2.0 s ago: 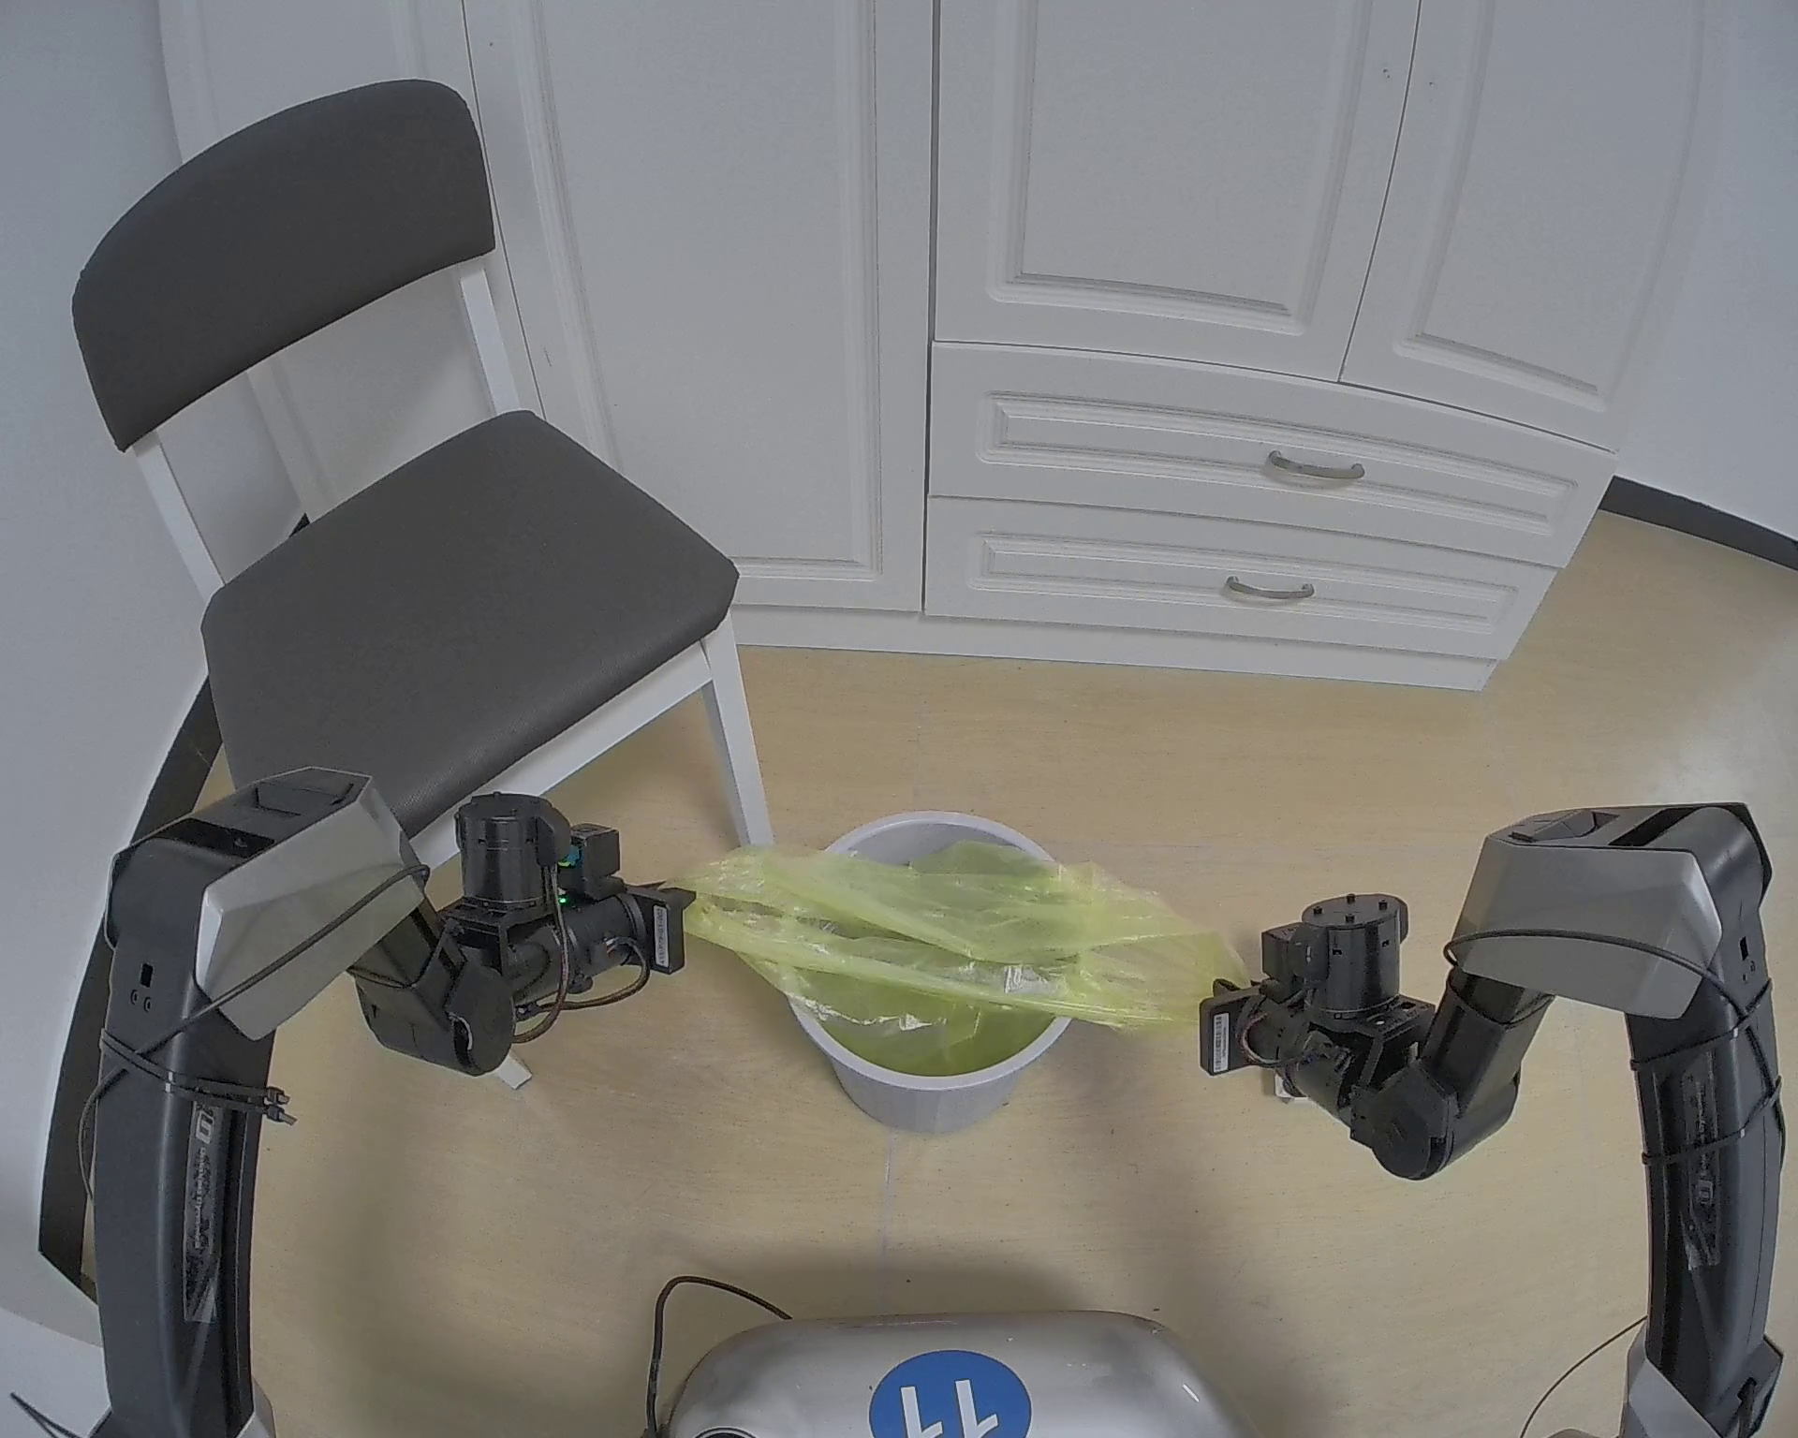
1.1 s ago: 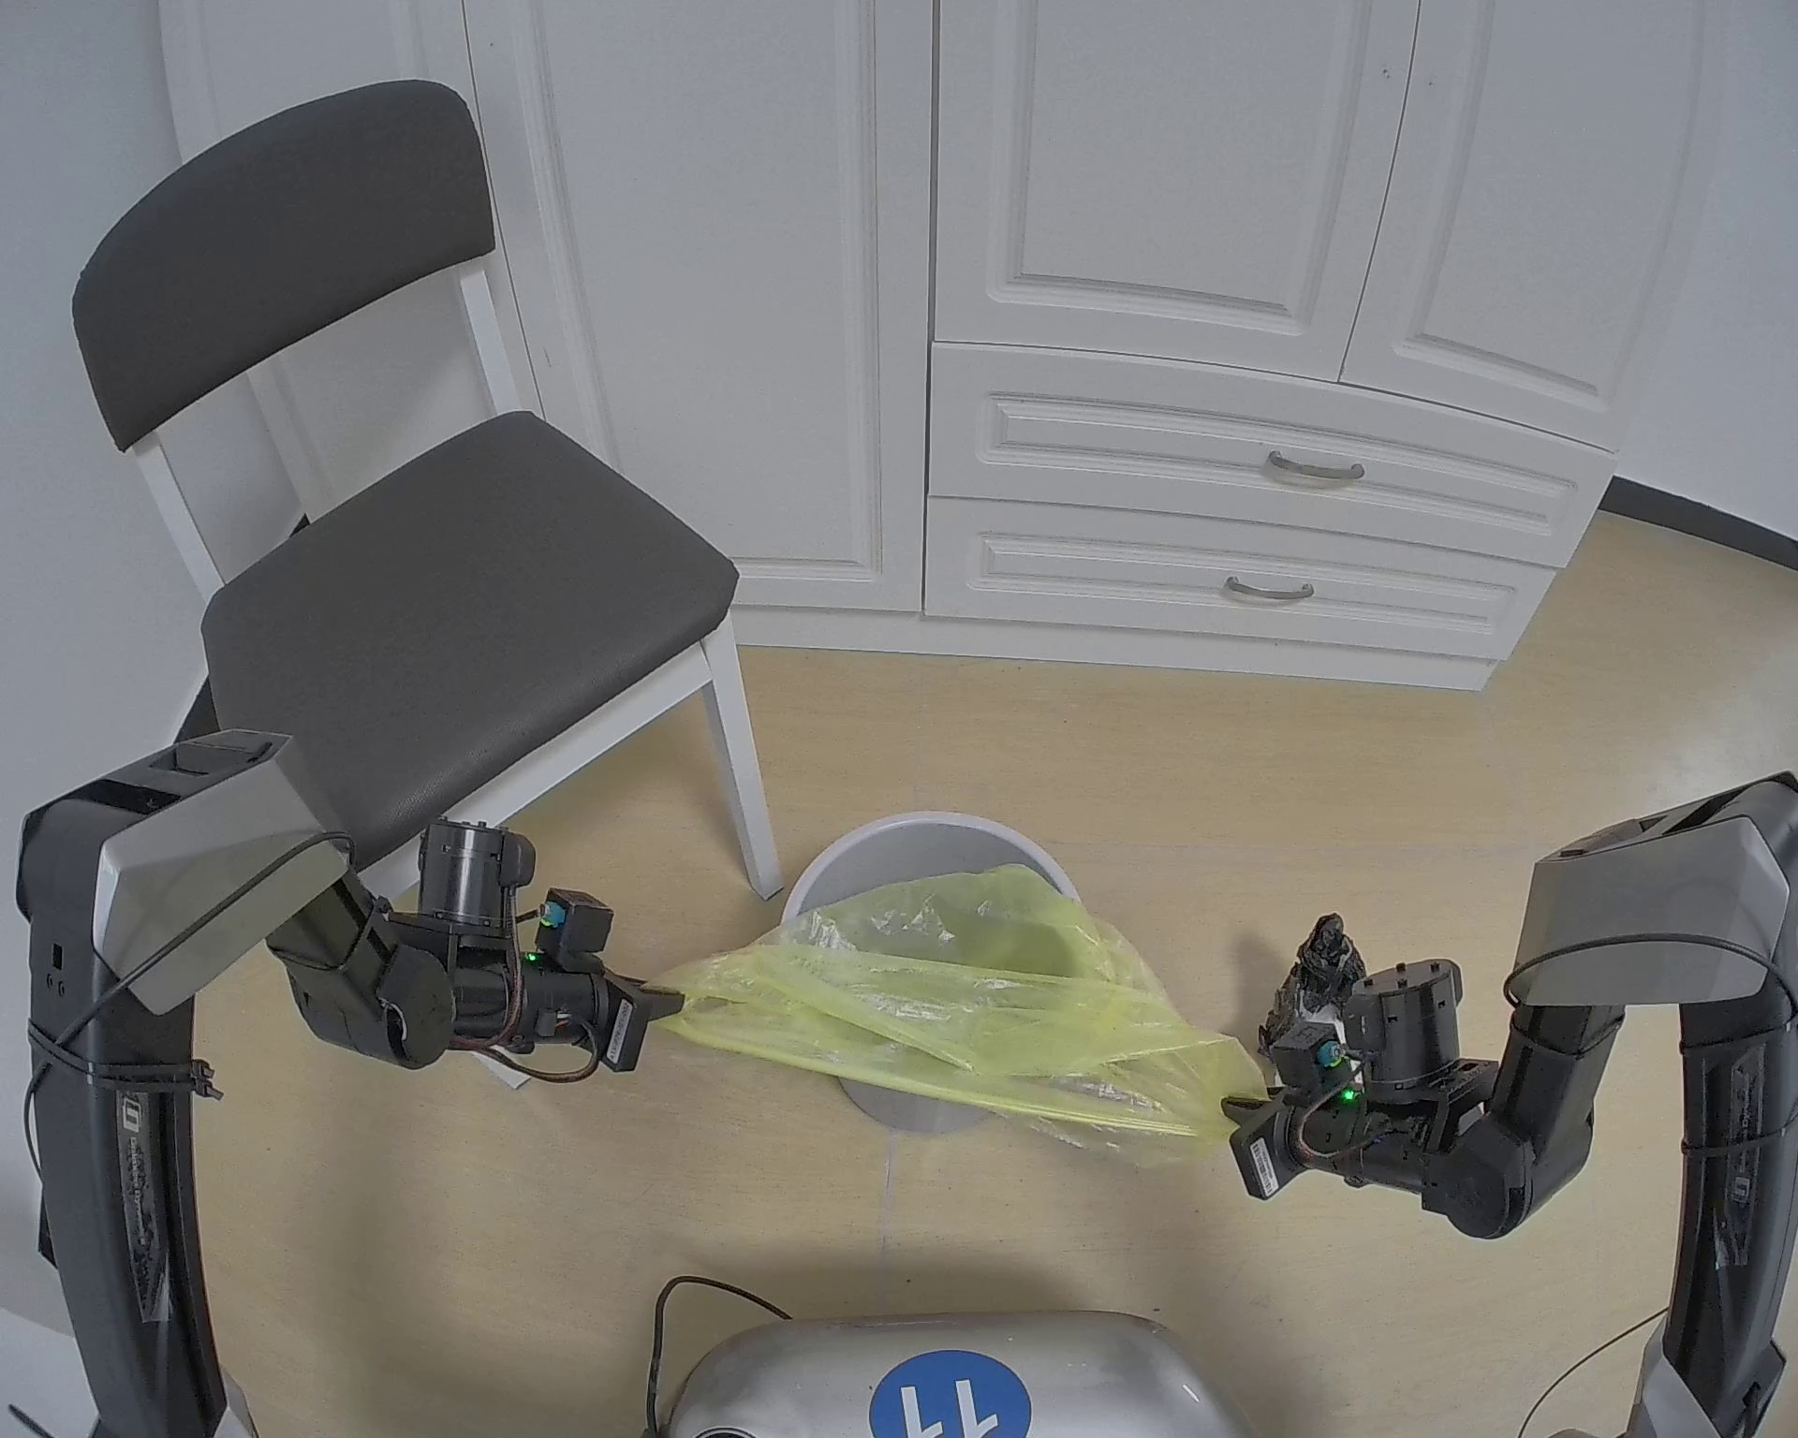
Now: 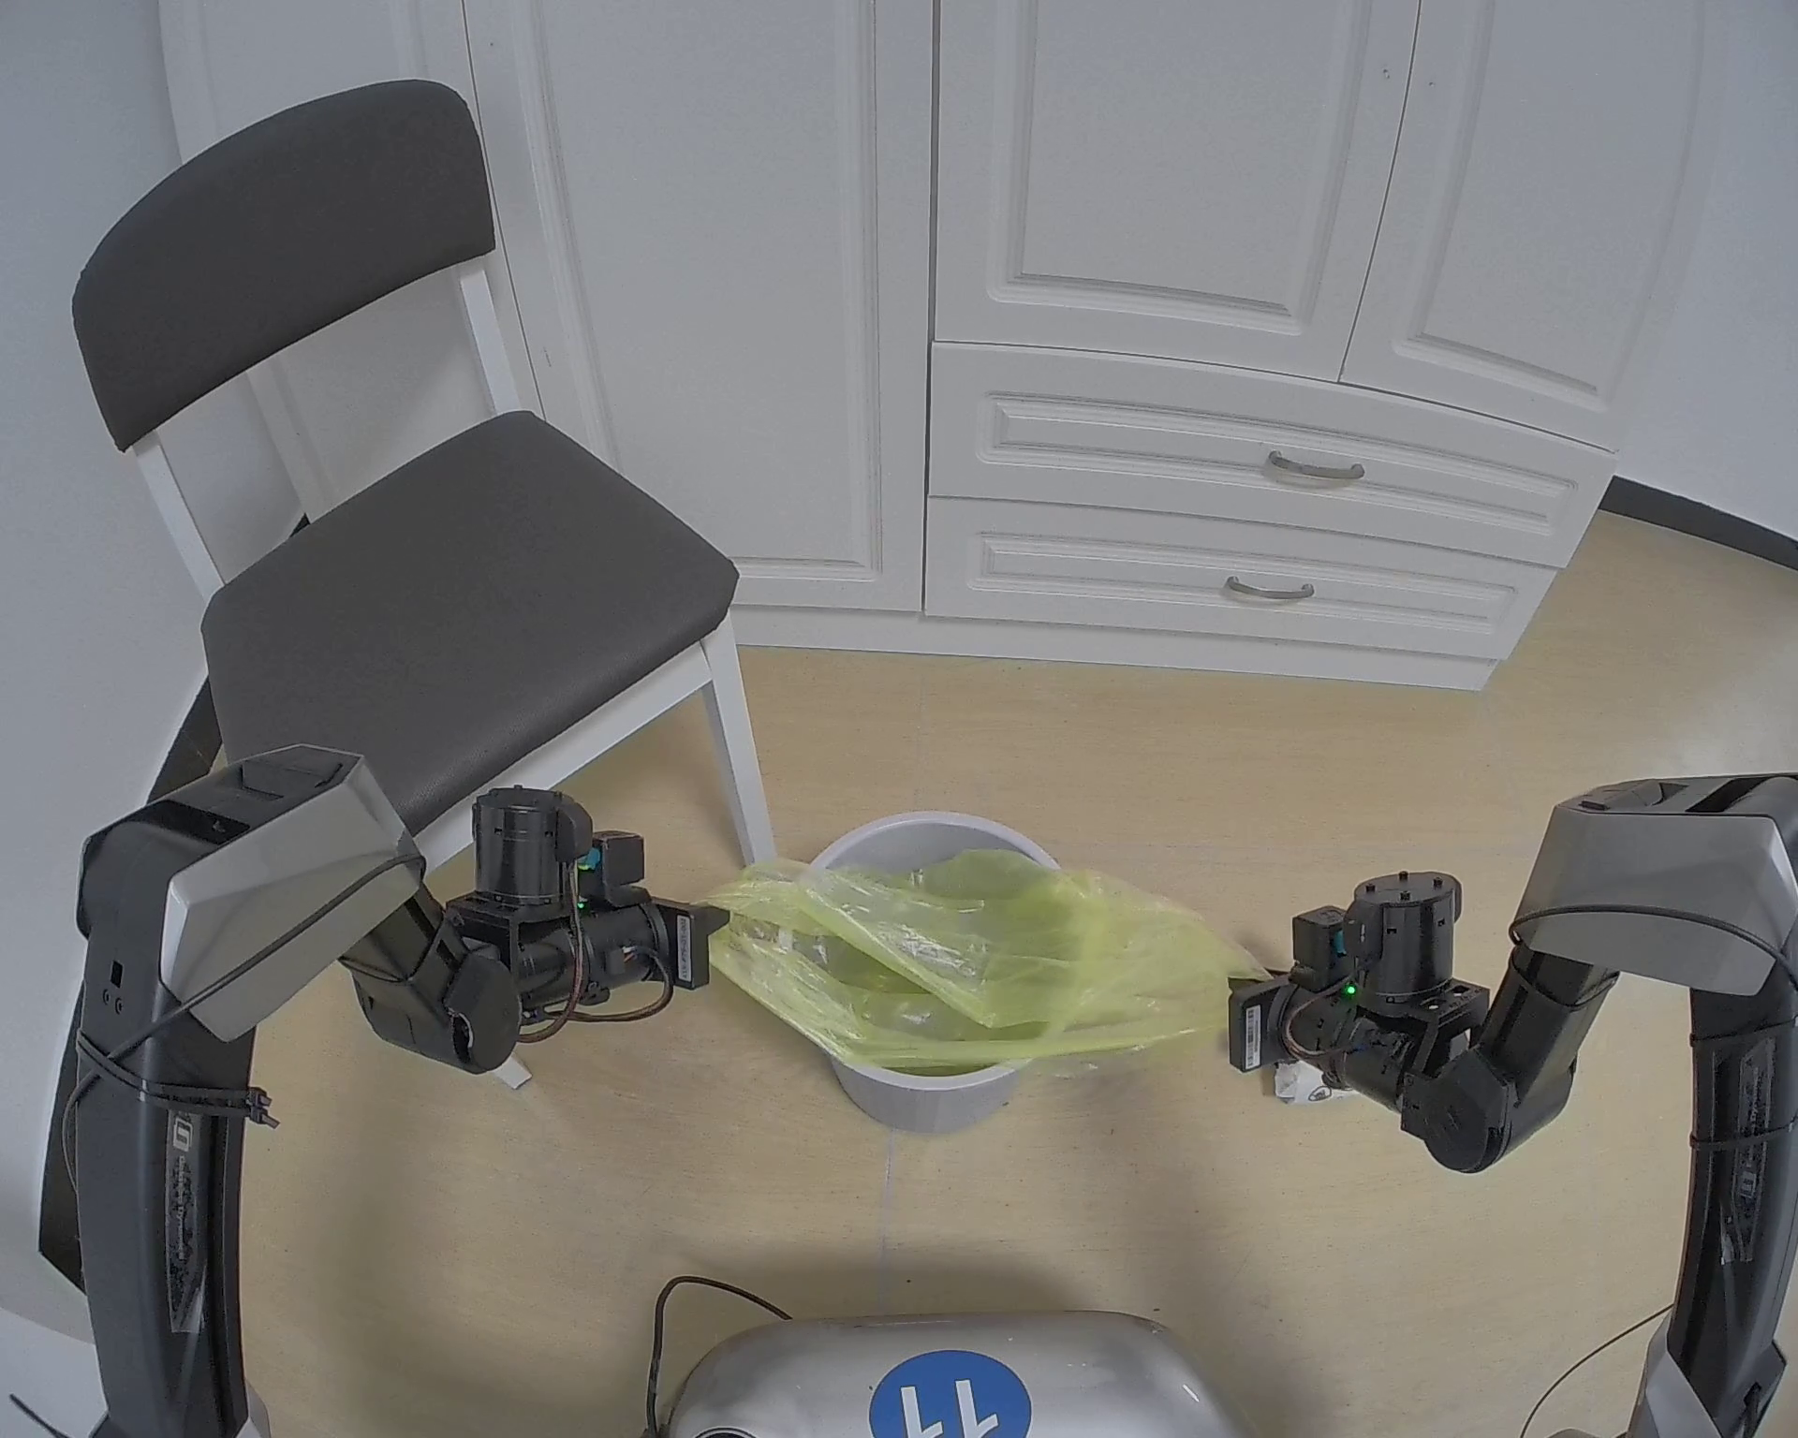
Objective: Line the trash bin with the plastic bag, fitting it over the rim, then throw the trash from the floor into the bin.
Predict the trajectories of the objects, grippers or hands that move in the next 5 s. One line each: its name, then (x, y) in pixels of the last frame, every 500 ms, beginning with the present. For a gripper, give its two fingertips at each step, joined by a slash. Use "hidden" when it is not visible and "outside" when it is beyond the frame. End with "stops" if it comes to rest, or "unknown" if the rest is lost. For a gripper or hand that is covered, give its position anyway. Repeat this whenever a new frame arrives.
yellow plastic bag: (966, 961) (979, 1012) (970, 1031) (964, 998) stops
robot's left gripper: (720, 909)/(725, 911) (680, 1031)/(685, 1034) (673, 1033)/(678, 1036) (704, 977)/(709, 979) (734, 985)/(740, 987) (706, 972)/(712, 975) (679, 973)/(684, 976) (701, 1000)/(707, 1004) stops
robot's right gripper: (1236, 978)/(1242, 977) (1268, 1087)/(1273, 1083) (1263, 1132)/(1268, 1128) (1232, 1054)/(1237, 1051) (1223, 1047)/(1228, 1044) (1167, 1075)/(1270, 1012) (1195, 1015)/(1299, 958) (1132, 865)/(1250, 856) (1119, 880)/(1233, 872) (1063, 903)/(1183, 885) (982, 930)/(1104, 907)

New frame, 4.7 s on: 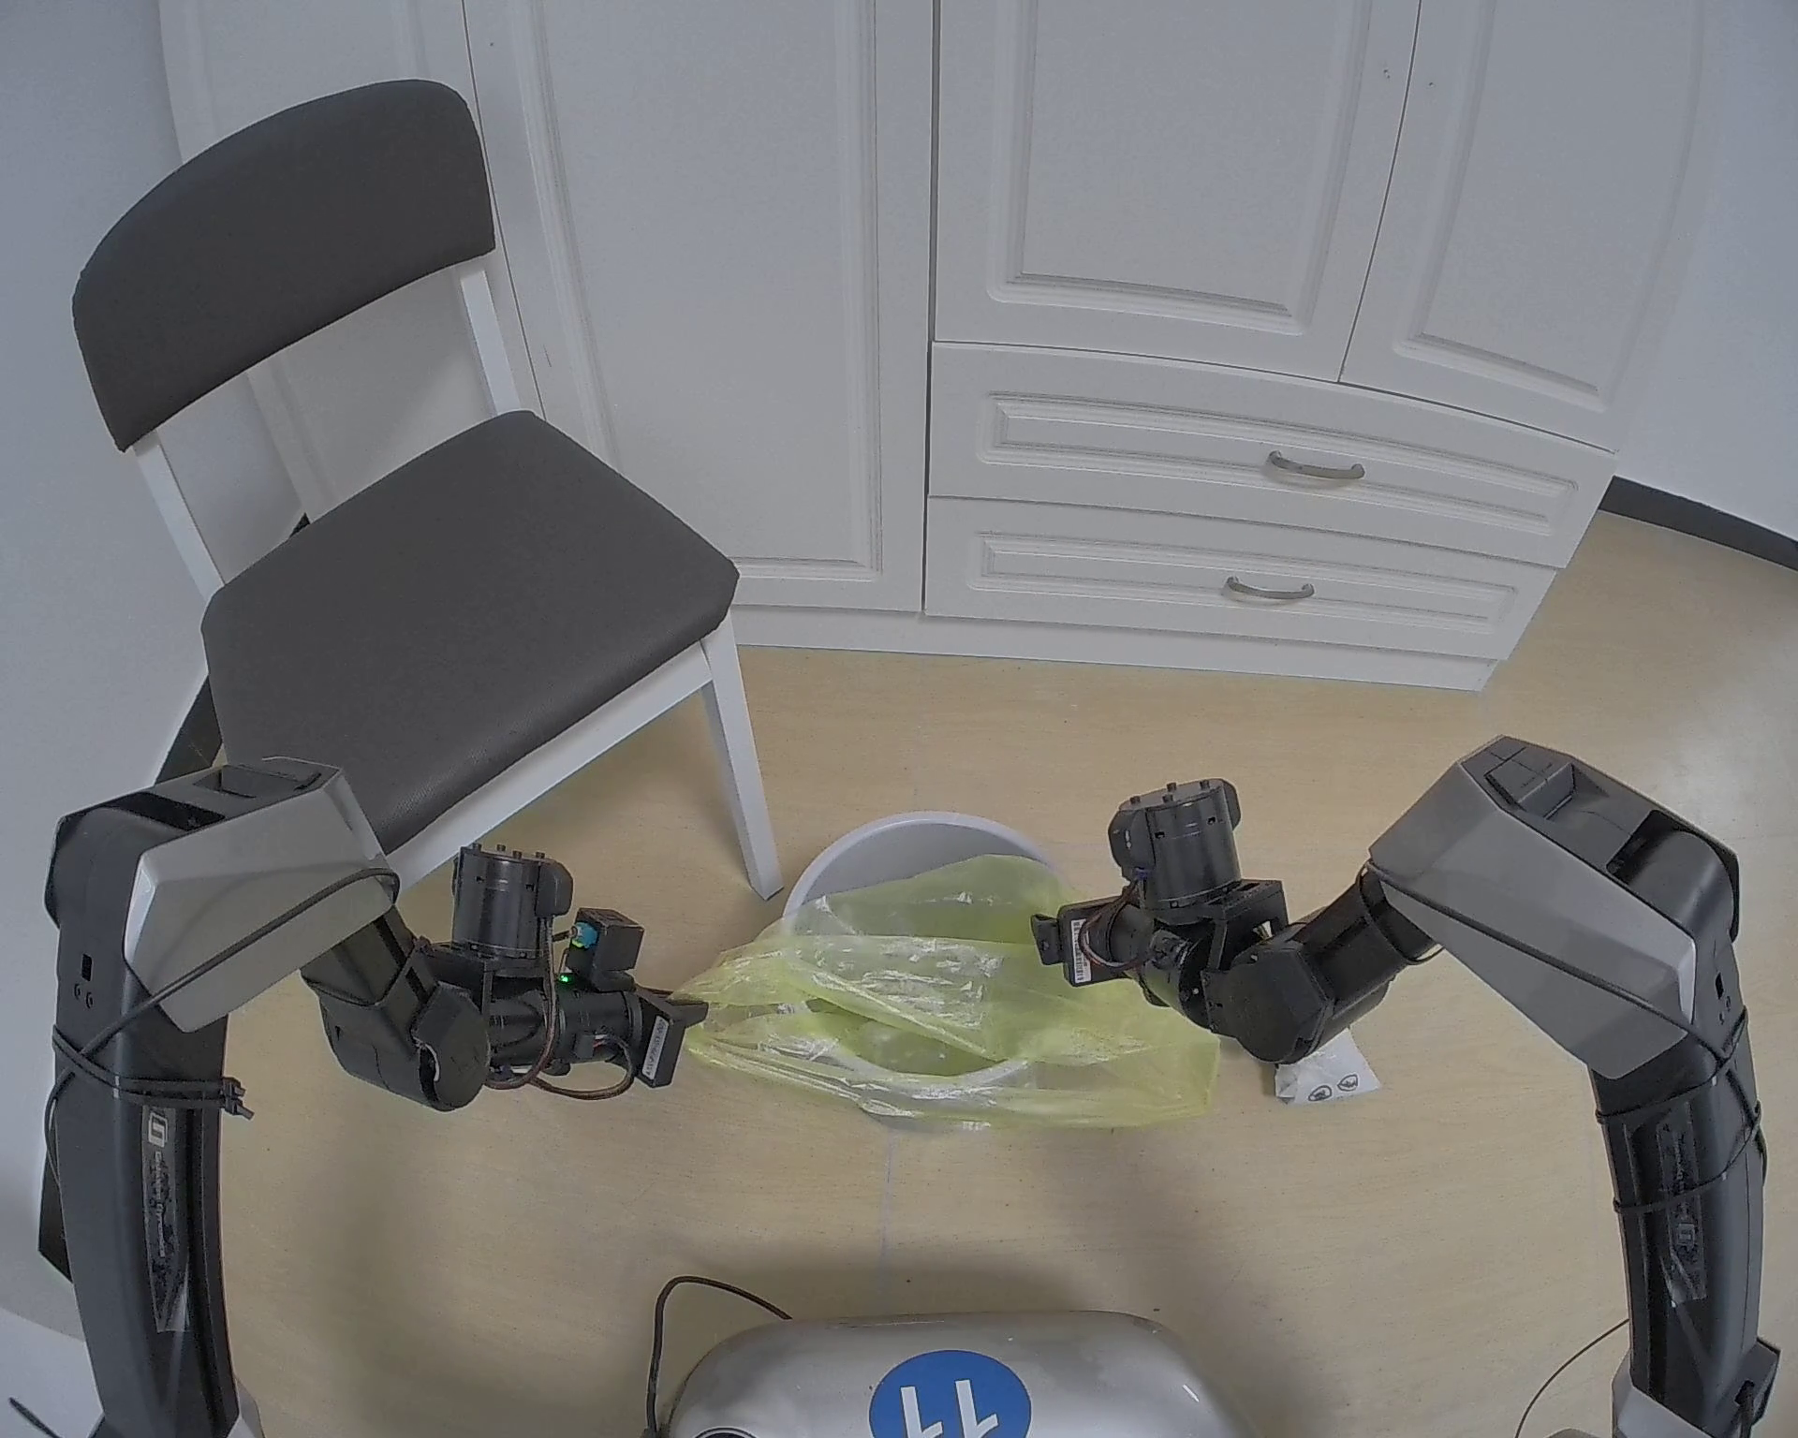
yellow plastic bag: (958, 1000) (955, 997) (952, 997) (952, 997) (951, 997) (950, 997) (949, 996) (946, 987) (944, 965) stops
robot's left gripper: (699, 1003)/(704, 1007) (699, 1003)/(704, 1006) (699, 998)/(704, 1001) (699, 995)/(706, 999) (663, 972)/(753, 1029) (660, 965)/(750, 1021) (659, 955)/(750, 1013) (656, 947)/(747, 1004) (650, 920)/(743, 978) (651, 904)/(745, 964) (673, 890)/(770, 945)
robot's right gripper: (1045, 919)/(1166, 897) (958, 929)/(1080, 910) (884, 946)/(1007, 929) (892, 921)/(1019, 910) (939, 1007)/(1056, 923) (904, 1053)/(1010, 966) (900, 1017)/(994, 947) (937, 896)/(943, 892) (943, 738)/(950, 736) (940, 742)/(1000, 728) (876, 741)/(1009, 702)

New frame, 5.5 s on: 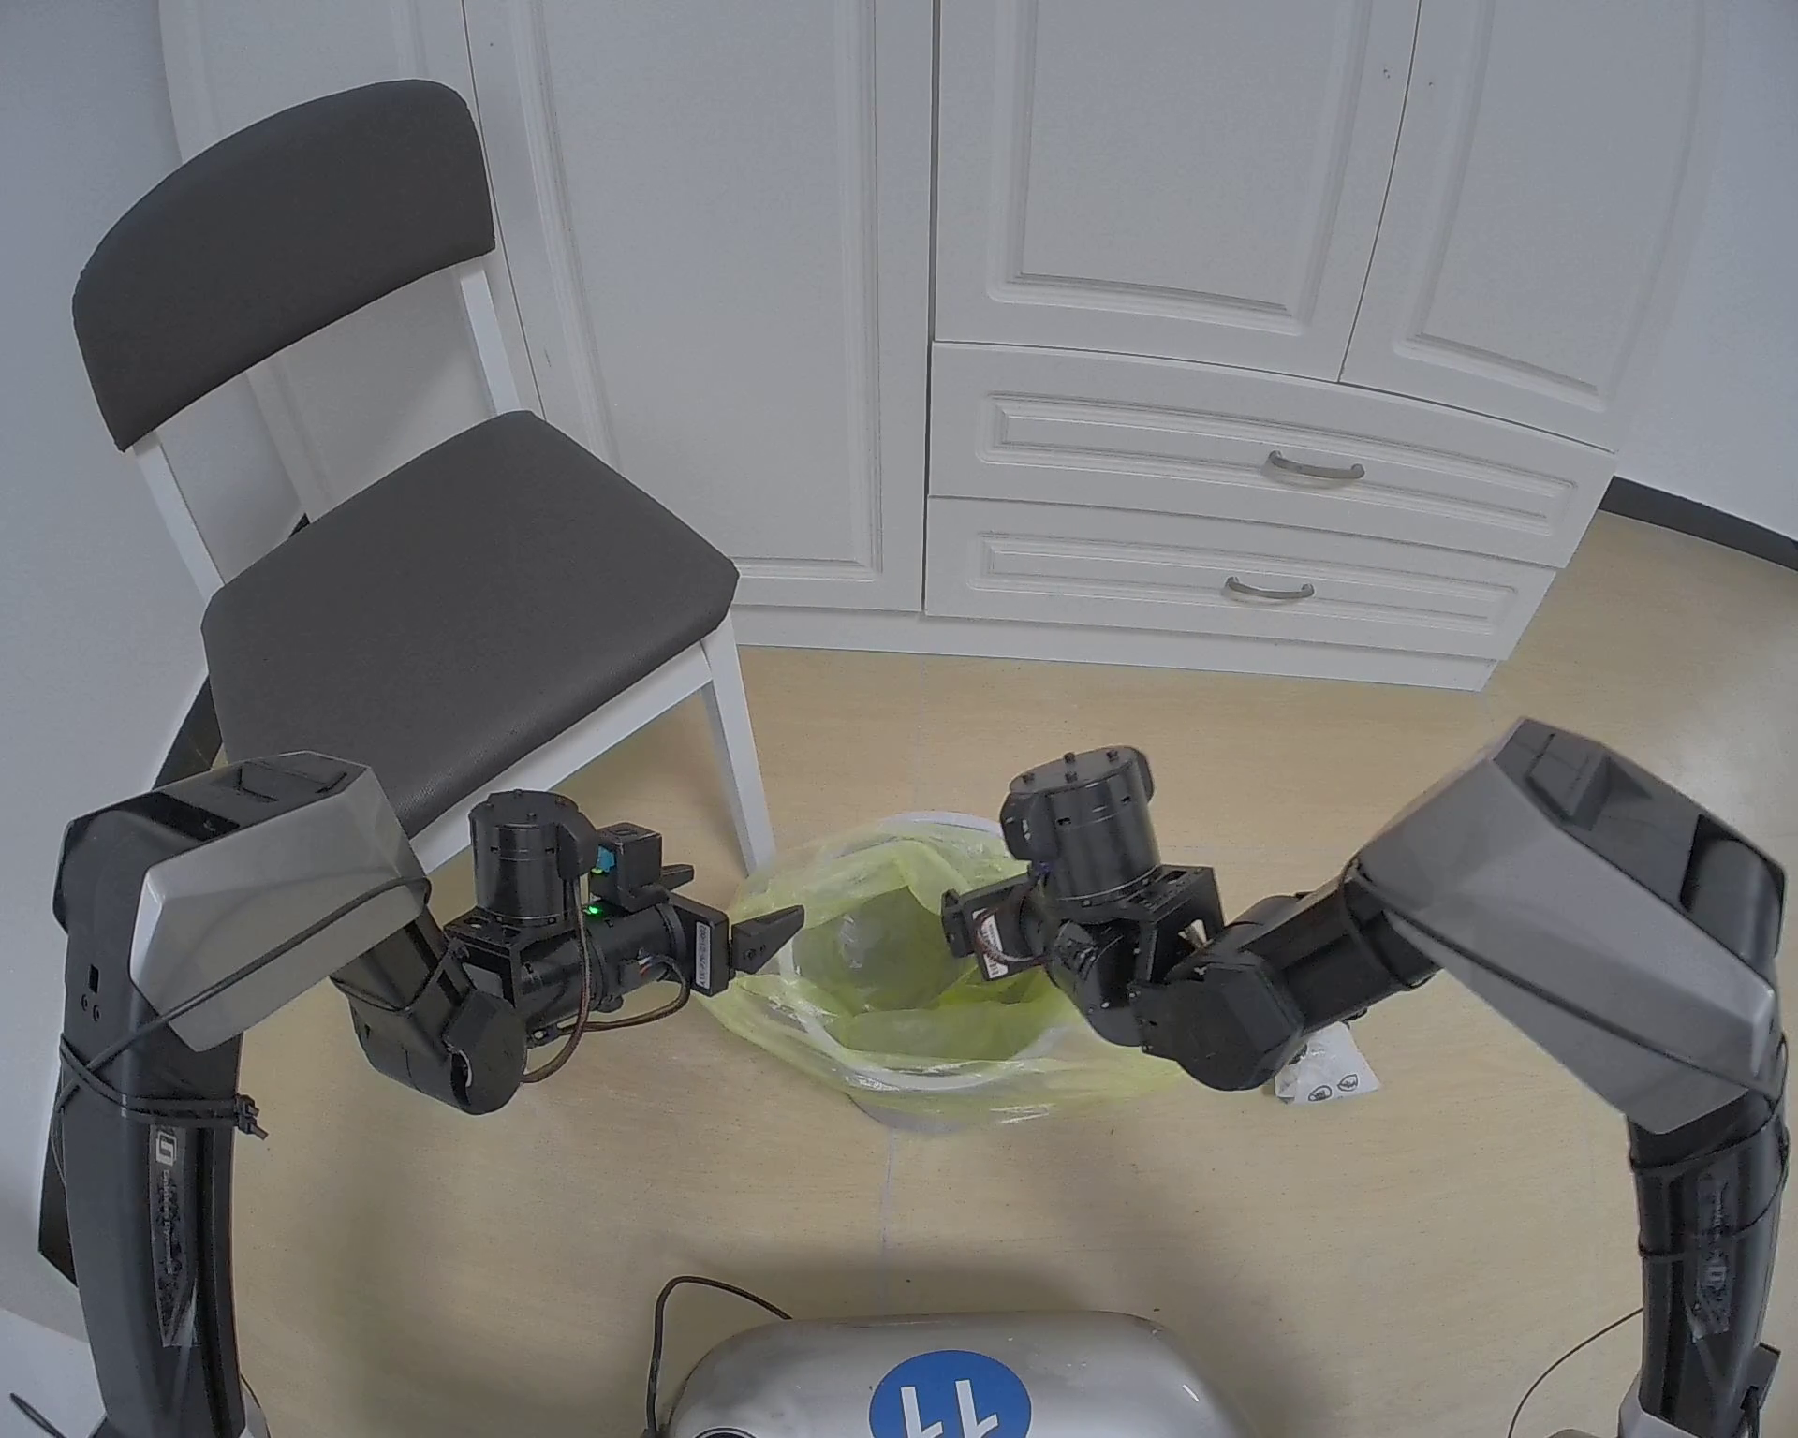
yellow plastic bag: (947, 977) (947, 973) (947, 969) (947, 962) (947, 940) (946, 928) (941, 946) stops
robot's left gripper: (691, 872)/(797, 910) (705, 910)/(805, 964) (670, 896)/(777, 935) (683, 864)/(791, 875) (699, 826)/(809, 823) (702, 808)/(810, 797) (682, 827)/(788, 815) (682, 847)/(789, 839) (669, 846)/(780, 854) (657, 840)/(765, 840) (668, 829)/(773, 818)
robot's right gripper: (959, 894)/(1095, 847) (1051, 974)/(1182, 910) (1055, 943)/(1183, 913) (1073, 850)/(1198, 854) (1086, 796)/(1200, 818) (1097, 772)/(1201, 802) (1094, 798)/(1194, 831) (1095, 793)/(1195, 827) (1094, 821)/(1204, 842) (1126, 822)/(1229, 846) (1108, 843)/(1197, 886)

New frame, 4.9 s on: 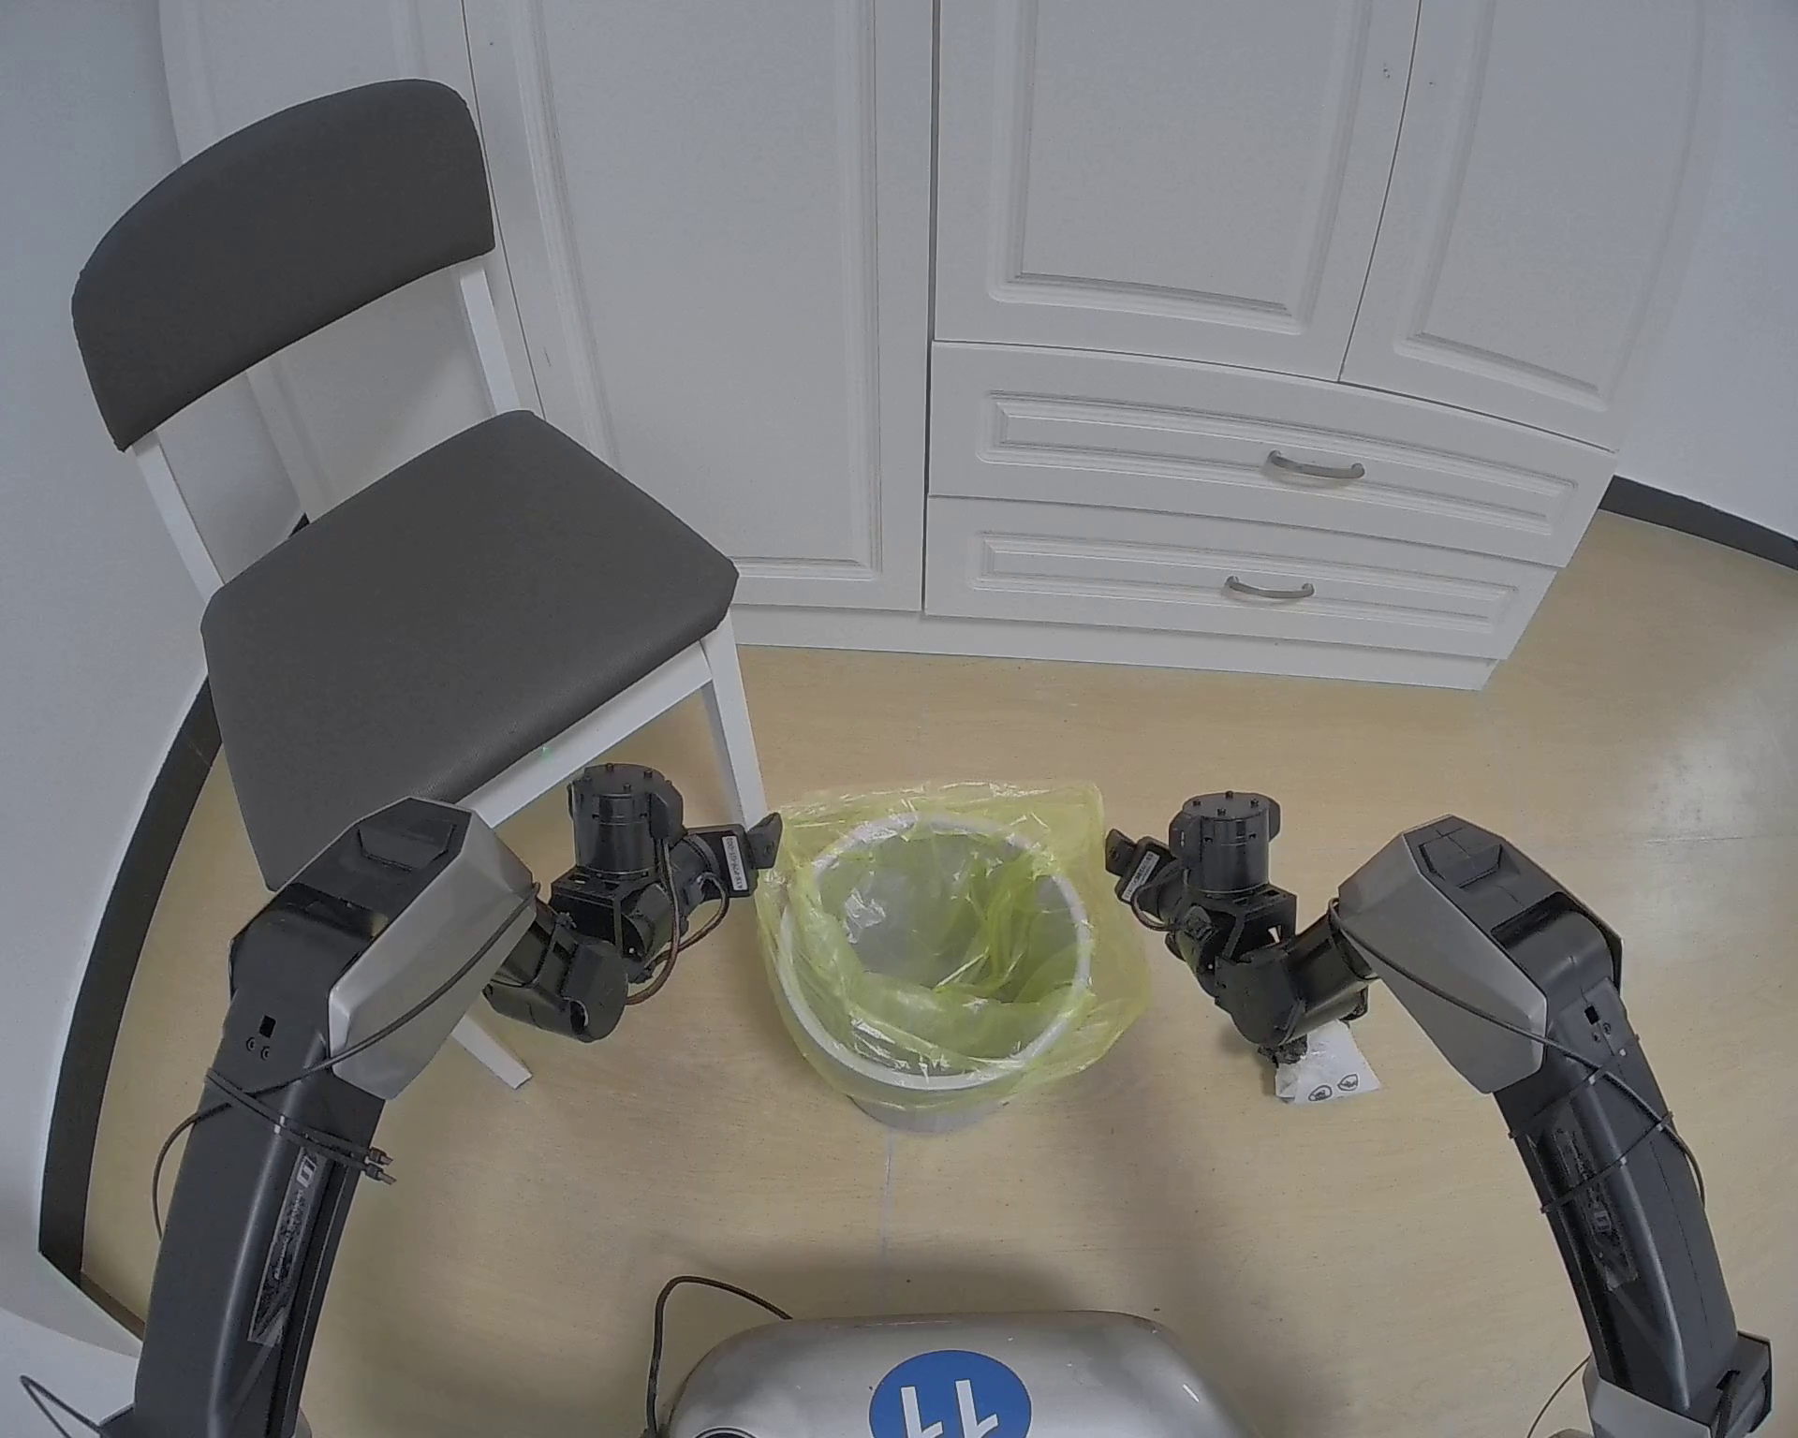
robot's left gripper: (667, 828)/(772, 818) (669, 852)/(772, 841) (650, 900)/(753, 896) (636, 909)/(738, 908) (623, 865)/(732, 864) (728, 899)/(848, 917) (715, 937)/(833, 964) (686, 966)/(798, 1021) (721, 951)/(838, 994) (758, 969)/(881, 1003) (722, 992)/(842, 1043)
robot's right gripper: (1117, 837)/(1208, 879) (1102, 839)/(1190, 884) (1109, 913)/(1200, 951) (1117, 914)/(1207, 954) (1133, 889)/(1225, 931) (1126, 907)/(1223, 944) stops

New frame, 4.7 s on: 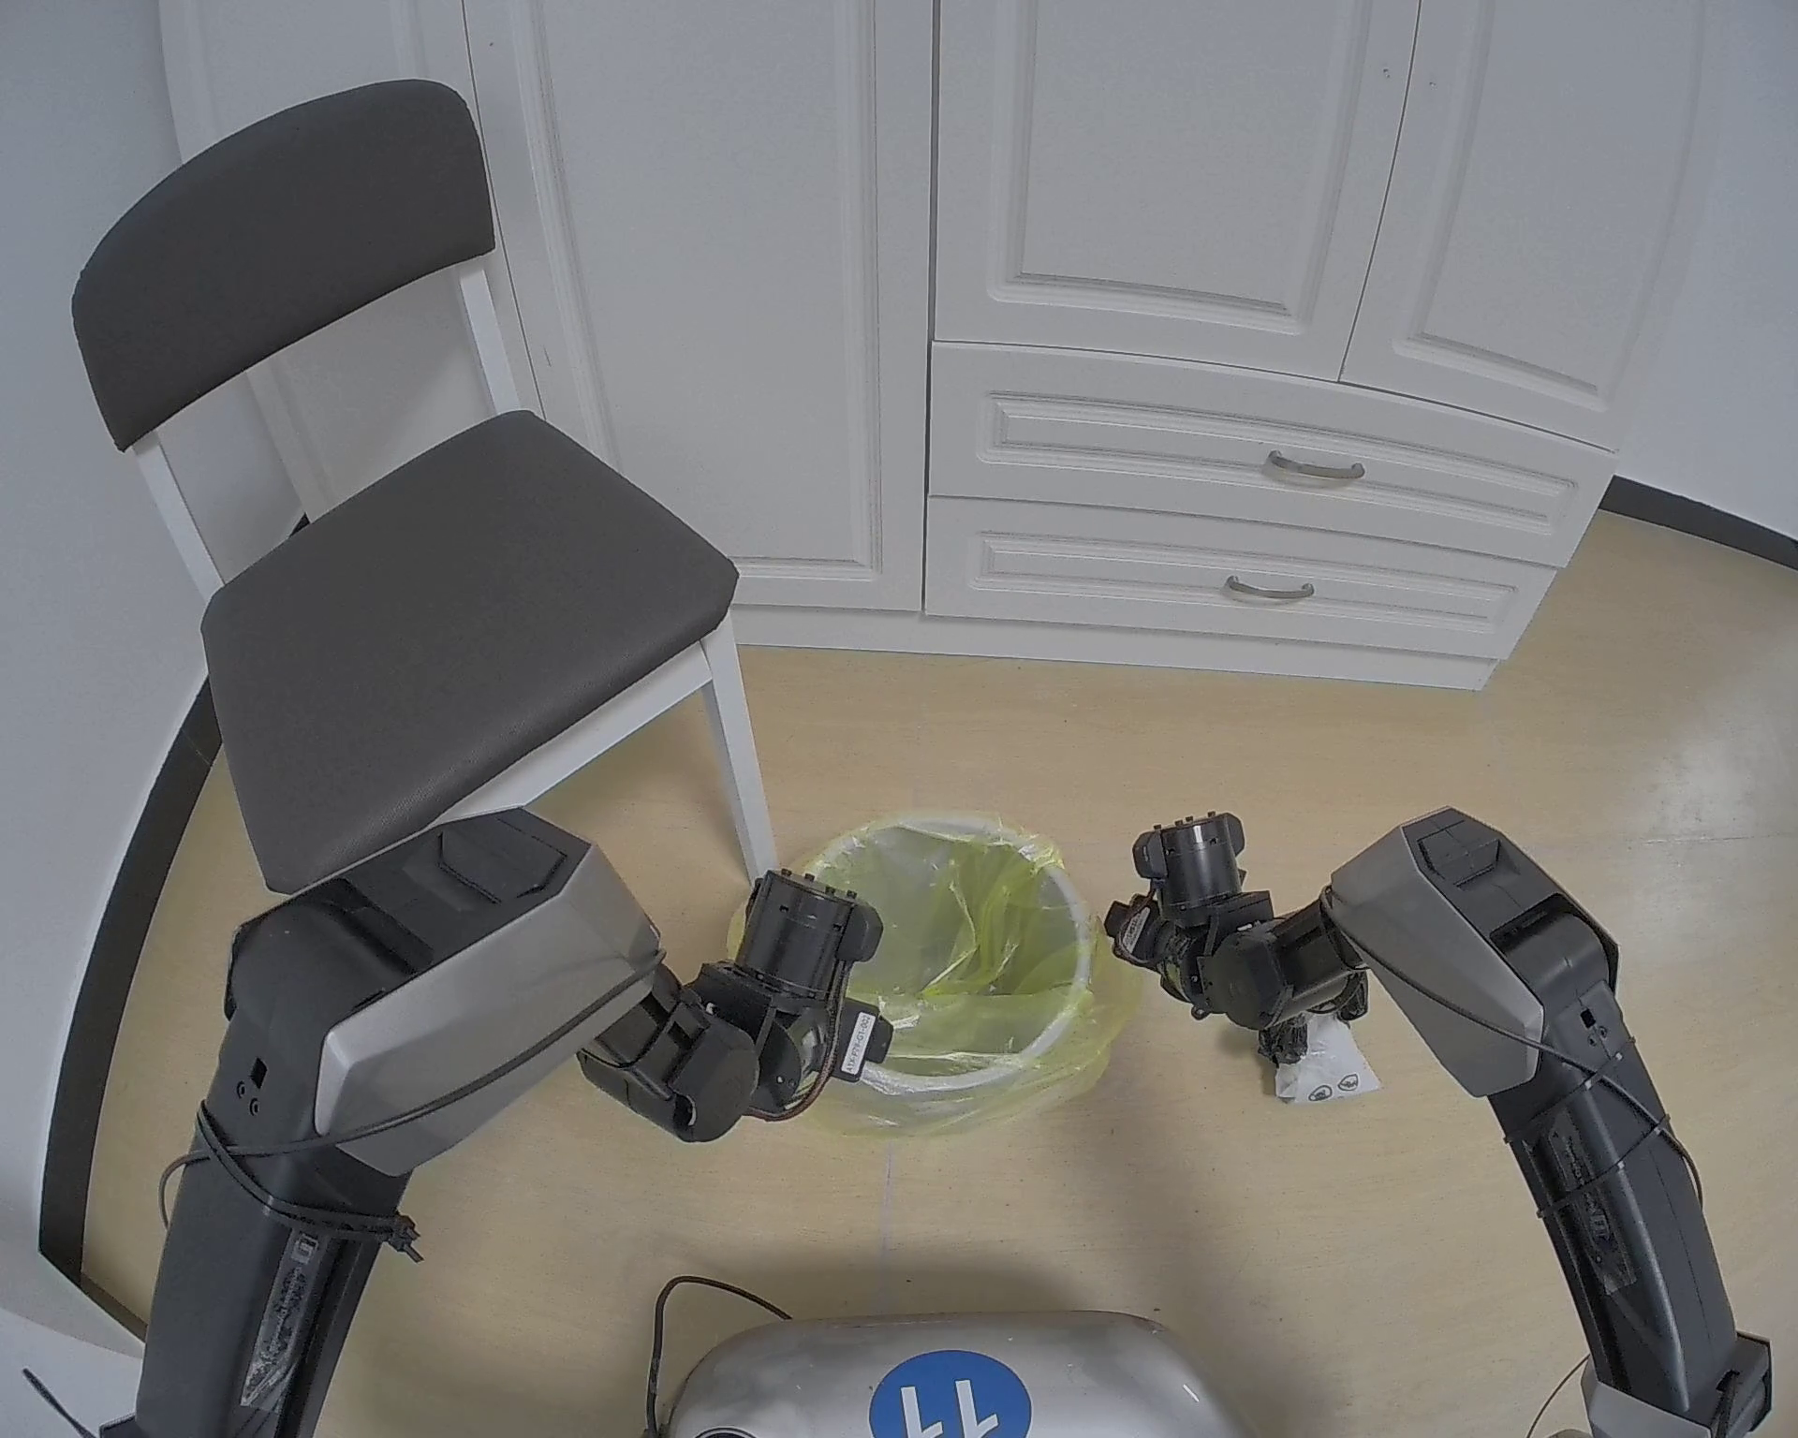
robot's left gripper: (749, 978)/(871, 1018) (728, 1008)/(847, 1066) (736, 1027)/(850, 1096) (739, 1017)/(845, 1078) (684, 918)/(767, 983) (707, 929)/(780, 987) (706, 972)/(767, 1036) (713, 970)/(763, 1044) (748, 977)/(793, 1057) (766, 997)/(769, 1001) (762, 1022)/(765, 1025)

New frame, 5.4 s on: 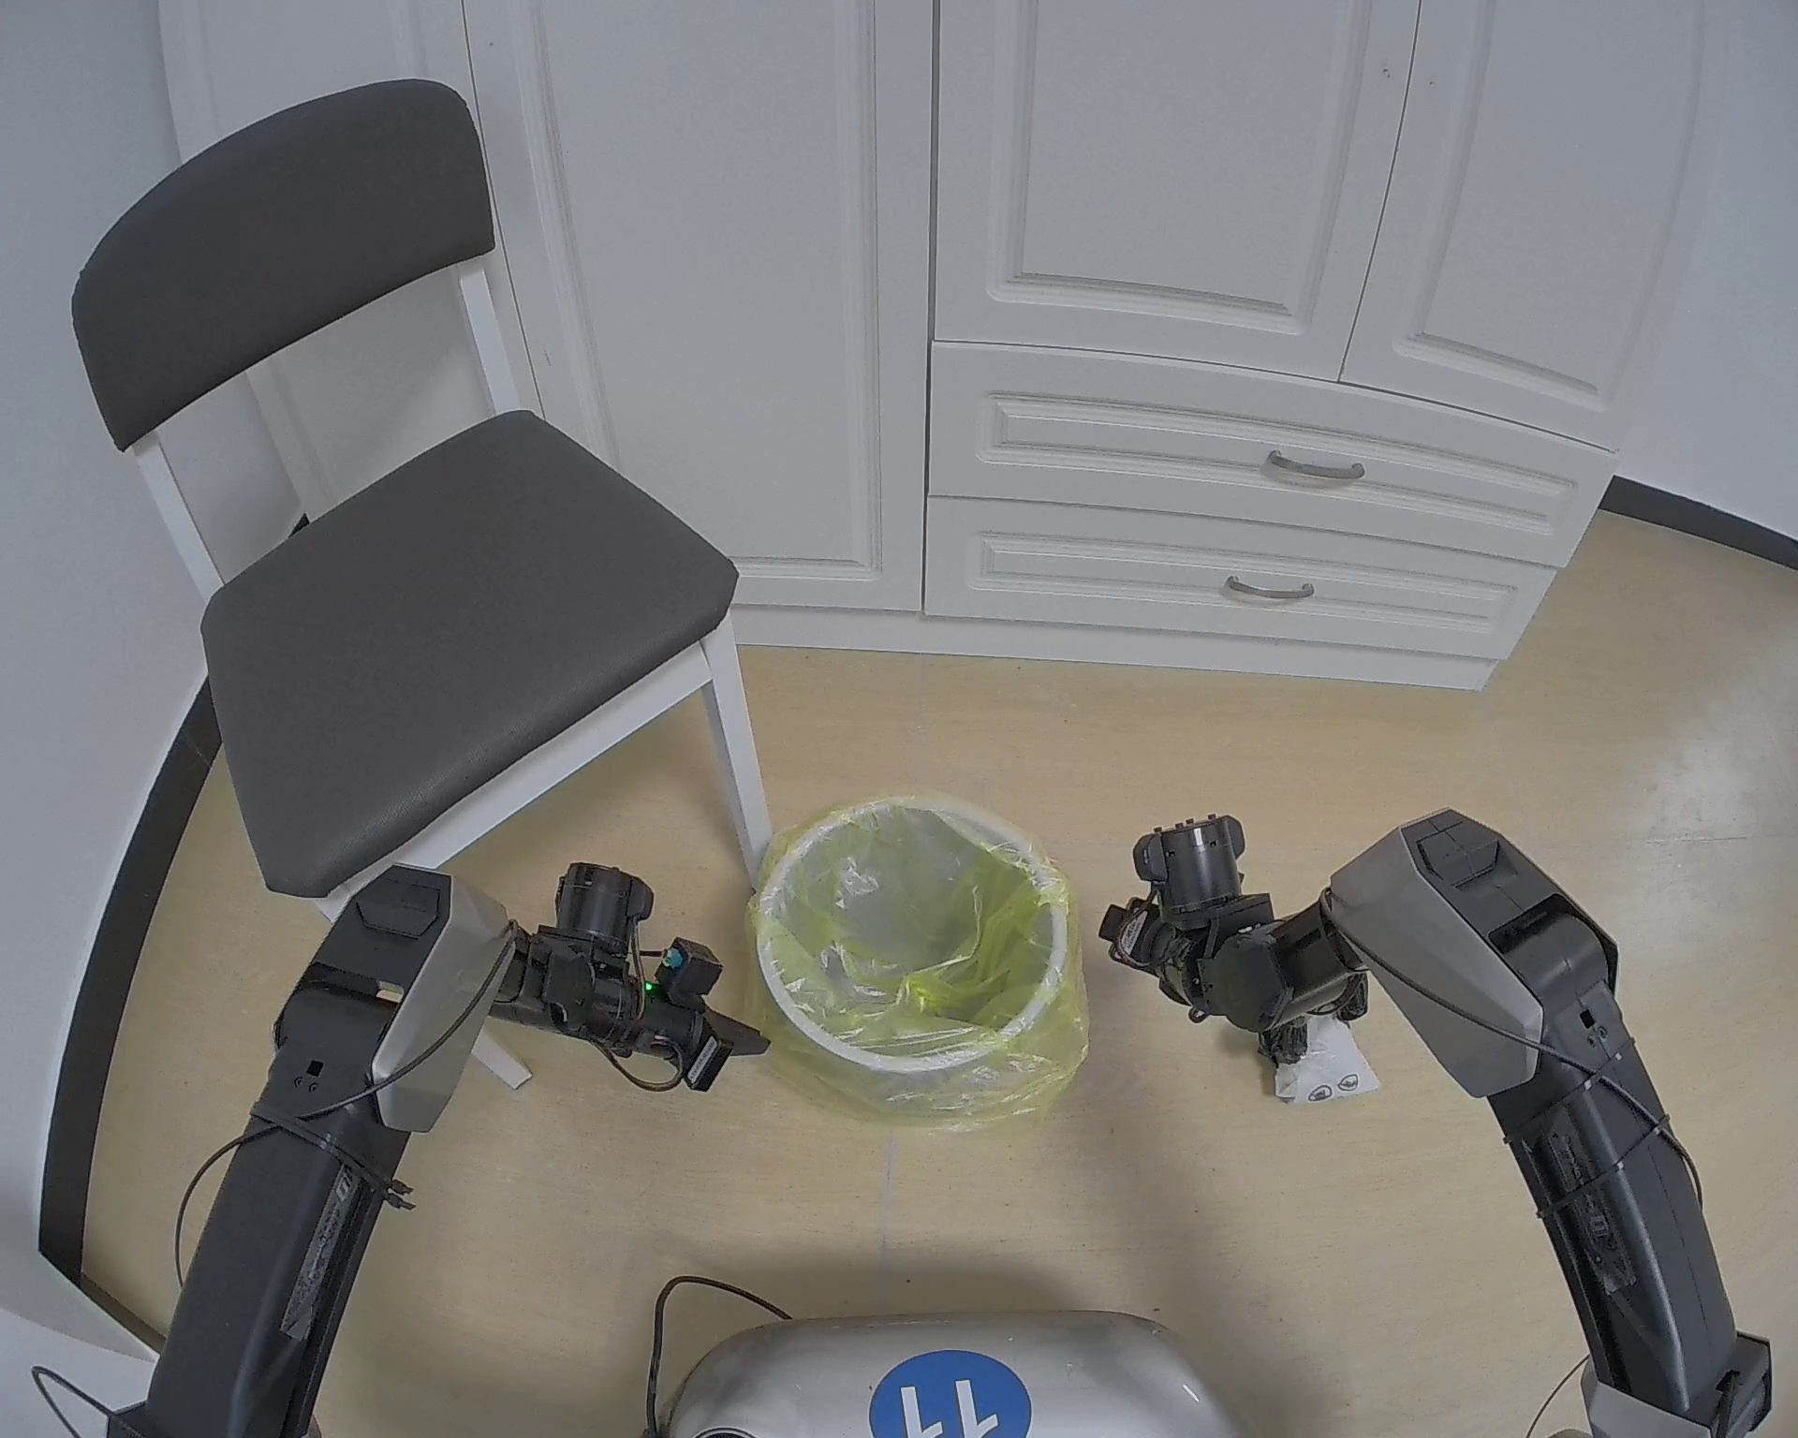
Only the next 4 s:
robot's left gripper: (762, 1037)/(765, 1041) (749, 1044)/(752, 1048) (723, 1002)/(771, 1066) (674, 980)/(732, 1056) (630, 966)/(696, 1050) (597, 950)/(669, 1041) (583, 904)/(662, 999) (623, 899)/(712, 992) (645, 881)/(749, 964)
robot's right gripper: (1116, 919)/(1212, 955) (1115, 921)/(1211, 957) (1112, 931)/(1210, 965) (1147, 899)/(1245, 933) (1165, 844)/(1260, 883) (1067, 865)/(1162, 898) (1074, 952)/(1174, 967) (1118, 943)/(1219, 958) (1174, 937)/(1283, 941)

